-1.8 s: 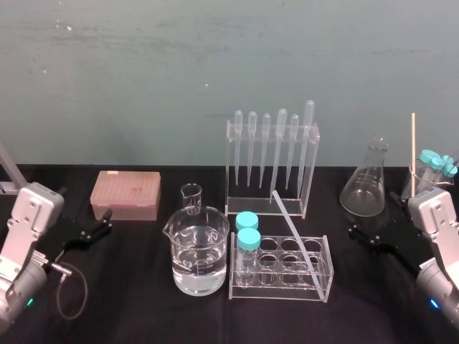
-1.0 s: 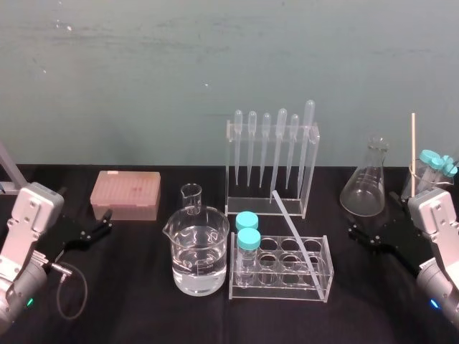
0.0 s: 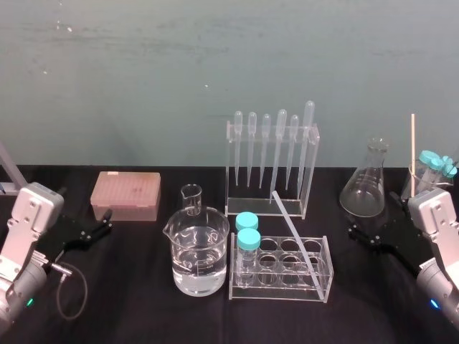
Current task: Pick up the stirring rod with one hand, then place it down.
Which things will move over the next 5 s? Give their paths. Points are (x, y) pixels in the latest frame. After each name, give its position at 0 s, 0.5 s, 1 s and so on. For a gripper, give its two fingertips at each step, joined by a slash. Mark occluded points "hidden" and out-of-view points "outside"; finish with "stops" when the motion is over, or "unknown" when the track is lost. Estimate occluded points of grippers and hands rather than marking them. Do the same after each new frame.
translucent white stirring rod: (299, 245) (299, 245) (299, 245) (299, 245) (299, 245) (299, 245) (299, 245) (299, 245) (310, 211) (324, 169) (334, 151)
robot's right gripper: (348, 215)/(388, 195) (348, 215)/(388, 195) (352, 186)/(395, 165) (296, 195)/(329, 169) (269, 213)/(293, 194) (266, 220)/(290, 203) (268, 218)/(288, 203) (274, 213)/(283, 206) (280, 211)/(282, 210) (300, 153)/(303, 151) (335, 111)/(339, 108)

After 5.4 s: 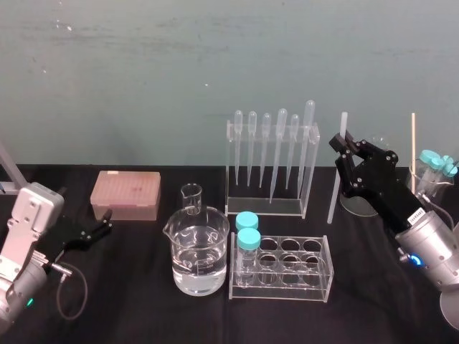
translucent white stirring rod: (338, 168) (338, 169) (337, 168) (337, 168) (337, 168) (337, 168) (337, 168) (333, 174) (326, 185) (322, 203) (309, 218)
robot's right gripper: (334, 135)/(338, 133) (334, 135)/(337, 133) (334, 135)/(337, 133) (334, 134)/(337, 132) (334, 134)/(337, 132) (334, 134)/(337, 132) (334, 134)/(337, 132) (333, 135)/(336, 133) (320, 152)/(323, 150) (313, 170)/(316, 168) (299, 185)/(301, 183)

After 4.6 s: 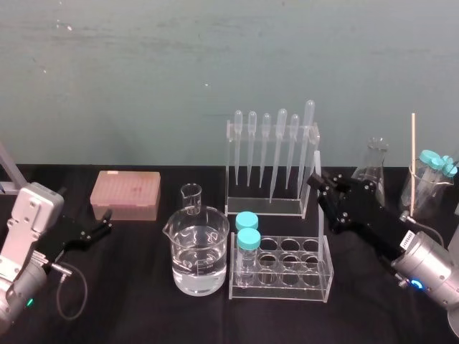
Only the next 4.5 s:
translucent white stirring rod: (320, 206) (306, 221) (302, 234) (301, 238) (300, 242) stops
robot's right gripper: (311, 174)/(313, 171) (295, 190)/(297, 187) (287, 204)/(289, 201) (287, 203)/(290, 200) (279, 208)/(292, 192) (277, 200)/(301, 170) (328, 154)/(363, 135) (334, 191)/(368, 177) (335, 188)/(369, 174) (335, 187)/(369, 173)

